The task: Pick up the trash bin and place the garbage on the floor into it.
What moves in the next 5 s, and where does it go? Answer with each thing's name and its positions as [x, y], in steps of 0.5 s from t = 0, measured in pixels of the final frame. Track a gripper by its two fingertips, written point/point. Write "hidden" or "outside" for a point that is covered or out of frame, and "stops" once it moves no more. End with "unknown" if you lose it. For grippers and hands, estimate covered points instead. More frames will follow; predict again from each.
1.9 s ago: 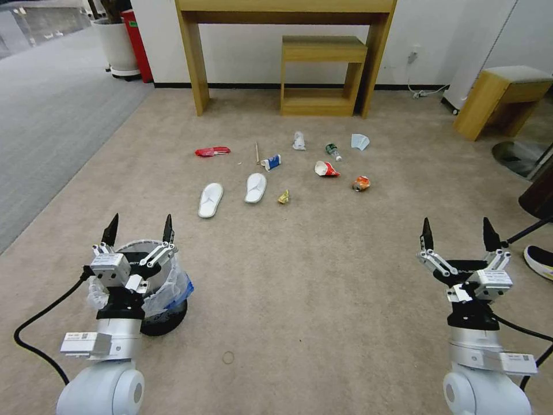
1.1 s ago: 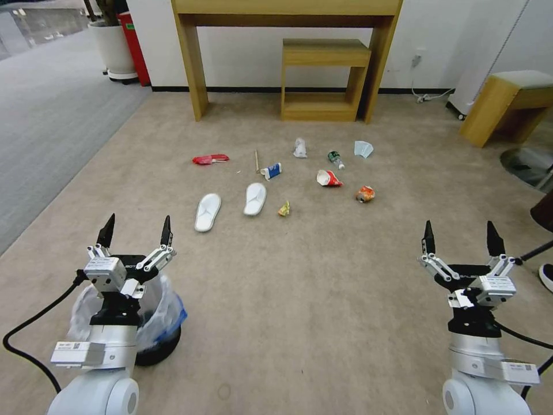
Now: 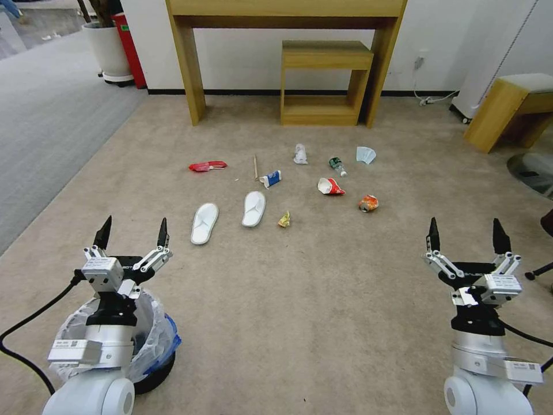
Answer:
lined trash bin: [118, 341] [144, 340] [143, 340] [143, 341] [143, 341] [143, 341] [143, 341] [143, 341] [143, 341] [145, 339] [149, 332]
crumpled yellow wrapper: [284, 220] [300, 220] stops
white slipper: [253, 209] [269, 208] stops
white slipper: [204, 223] [220, 222] stops
robot's left gripper: [113, 222]/[168, 223] [114, 223]/[168, 223] [98, 228]/[152, 227] [92, 237]/[139, 242] [91, 291]/[132, 293] [68, 303]/[111, 305] [78, 292]/[120, 291] [84, 306]/[126, 310] [75, 320]/[117, 322] [95, 325]/[114, 325] [105, 325]/[107, 325]
robot's right gripper: [496, 223]/[433, 222] [496, 222]/[434, 221] [498, 222]/[435, 220] [497, 218]/[435, 217] [493, 223]/[433, 222] [489, 224]/[430, 223] [488, 227]/[429, 226] [486, 229]/[427, 228] stops

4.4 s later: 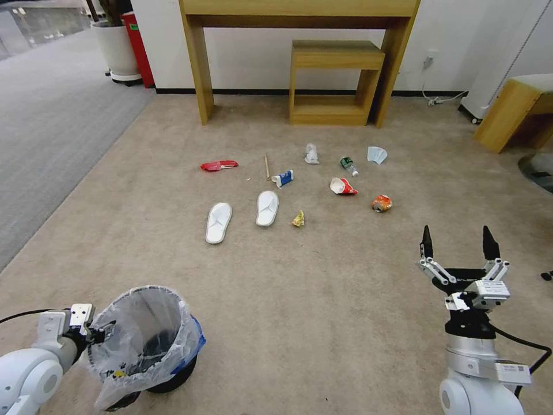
lined trash bin: [144, 341] [148, 334] [154, 317] [160, 296] [159, 292] [157, 293] [156, 294] [158, 297] stops
crumpled yellow wrapper: [298, 220] [298, 220] [298, 220] [298, 220] [301, 221] [314, 226] [327, 231] [359, 257] [372, 308] [389, 345] [400, 367]
white slipper: [267, 208] [267, 208] [267, 208] [267, 208] [269, 209] [281, 214] [292, 219] [319, 242] [324, 288] [335, 321] [342, 342]
white slipper: [219, 222] [219, 222] [219, 222] [219, 222] [221, 223] [232, 229] [243, 234] [267, 260] [263, 313] [269, 350] [272, 373]
robot's left gripper: [92, 325]/[115, 324] [104, 326]/[107, 326] [114, 305]/[116, 304] [114, 294]/[115, 294] [113, 290]/[114, 289] [110, 290]/[111, 290] [109, 290]/[110, 289] [112, 291]/[113, 291] stops
robot's right gripper: [485, 230]/[426, 229] [483, 231]/[425, 230] [480, 233]/[423, 232] [466, 238]/[412, 237] [468, 242]/[414, 240] [467, 242]/[411, 241] [468, 240]/[412, 239] [468, 239]/[413, 239] [468, 239]/[413, 239] [470, 238]/[415, 237] [458, 244]/[405, 244]

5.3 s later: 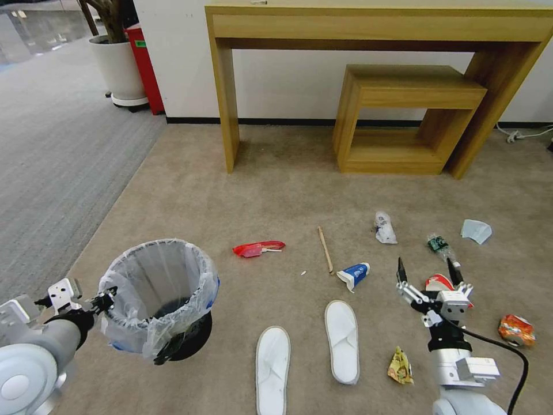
lined trash bin: [161, 299] [160, 301] [159, 303] [160, 304] [160, 306] [176, 308] [196, 309] [216, 311] [213, 310] [206, 307] [183, 296]
crumpled yellow wrapper: [400, 367] [400, 367] [400, 367] [400, 367] [399, 365] [356, 335] [301, 298] [247, 262] [238, 295] [225, 320] [203, 310]
robot's left gripper: [115, 291]/[116, 290] [114, 291]/[115, 290] [114, 293]/[115, 292] [115, 294]/[116, 293] [115, 296]/[116, 295] [126, 298]/[127, 297] [162, 302]/[163, 301] [176, 296]/[177, 296] [173, 293]/[174, 292] [170, 291]/[171, 290] [142, 282]/[143, 282]
robot's right gripper: [448, 262]/[399, 262] [409, 320]/[372, 317] [424, 349]/[388, 350] [413, 373]/[381, 372] [402, 372]/[387, 371] [365, 320]/[365, 320] [295, 280]/[295, 281] [239, 265]/[239, 266] [242, 273]/[236, 283] [257, 269]/[241, 294] [370, 224]/[337, 230]

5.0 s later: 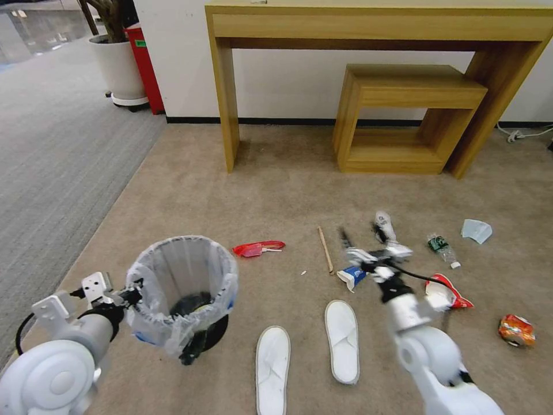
lined trash bin: [183, 296] [152, 286] [142, 288] [136, 290] [141, 291] [146, 292] [157, 295] [175, 302] [203, 304] [222, 301] [215, 298]
crumpled yellow wrapper: [203, 310] hidden hidden hidden hidden hidden hidden hidden hidden [242, 314] [240, 314]
white slipper: [342, 342] [342, 342] [342, 342] [342, 342] [342, 342] [342, 342] [329, 316] [298, 253] [264, 223] [222, 229] [210, 254]
robot's left gripper: [142, 282]/[143, 282] [104, 280]/[106, 279] [86, 282]/[87, 282] [87, 286]/[88, 285] [89, 290]/[91, 289] [98, 287]/[99, 287] [105, 287]/[107, 286] [123, 290]/[124, 289] [159, 293]/[160, 292] [180, 285]/[182, 284] [177, 282]/[178, 281]
robot's right gripper: [370, 224]/[337, 230] [411, 250]/[373, 246] [387, 276]/[353, 271] [357, 319]/[327, 316] [367, 325]/[337, 321] [357, 328]/[340, 326] [351, 328]/[350, 328] [315, 274]/[314, 274] [295, 214]/[295, 214] [226, 225]/[225, 225] [232, 228]/[226, 239]

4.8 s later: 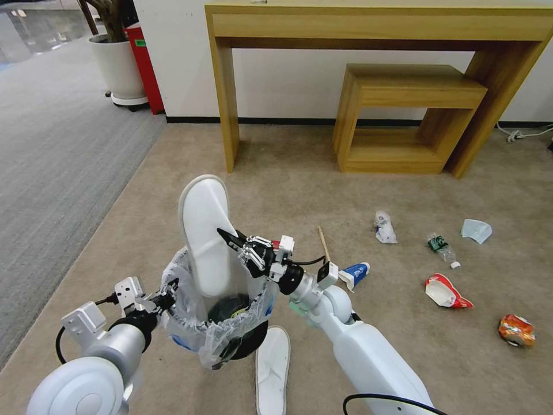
lined trash bin: [219, 301] [207, 295] [167, 287] [140, 280] [140, 281] [144, 285] [146, 286] stops
white slipper: [211, 236] [210, 281] [171, 275] [143, 269] [143, 270] [147, 273] [149, 274] stops
robot's left gripper: [177, 283]/[178, 282] [169, 279]/[170, 279] [124, 272]/[125, 271] [93, 268]/[95, 267] [91, 271]/[92, 270] [95, 273]/[96, 272] [94, 273]/[96, 272] [98, 274]/[99, 273] [103, 275]/[104, 274] stops
robot's right gripper: [221, 228]/[219, 232] [254, 218]/[241, 238] [388, 205]/[353, 205] [427, 238]/[388, 232] [401, 252]/[364, 250] [330, 321]/[298, 315] [296, 342]/[266, 343] [283, 350]/[254, 359] [284, 353]/[256, 361] [277, 360]/[259, 365] [273, 357]/[271, 358]

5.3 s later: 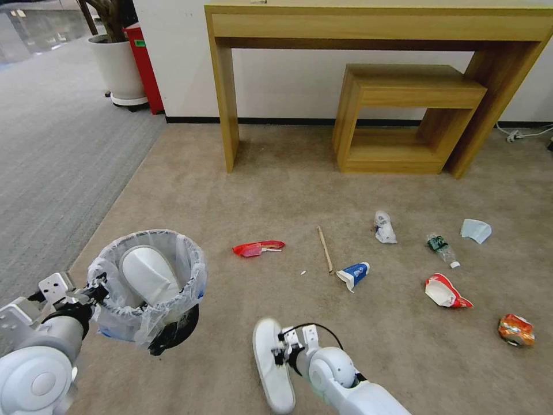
lined trash bin: [148, 290] [169, 292] [191, 294] [213, 296] [207, 293] [192, 290] [157, 291] [134, 287] [133, 280] [135, 278] [137, 278]
white slipper: [151, 278] [172, 280] [193, 282] [214, 284] [208, 281] [191, 277] [156, 280] [133, 278] [133, 271] [135, 269] [137, 268]
white slipper: [273, 365] [262, 315] [251, 266] [240, 216] [223, 274] [204, 284] [175, 285] [153, 283] [150, 279] stops
robot's left gripper: [104, 277]/[105, 276] [124, 282]/[126, 281] [148, 281]/[149, 280] [167, 279]/[168, 278] [163, 276]/[164, 276] [145, 272]/[147, 271] [117, 277]/[118, 276] [83, 278]/[85, 277] [85, 270]/[86, 269] [88, 265]/[89, 265] [90, 266]/[91, 266]
robot's right gripper: [273, 350]/[273, 350] [279, 263]/[278, 263] [284, 222]/[284, 222] [240, 222]/[240, 222] [249, 233]/[241, 246] [316, 193]/[289, 206] [448, 212]/[405, 215] [469, 226]/[422, 223] [460, 225]/[415, 224] stops

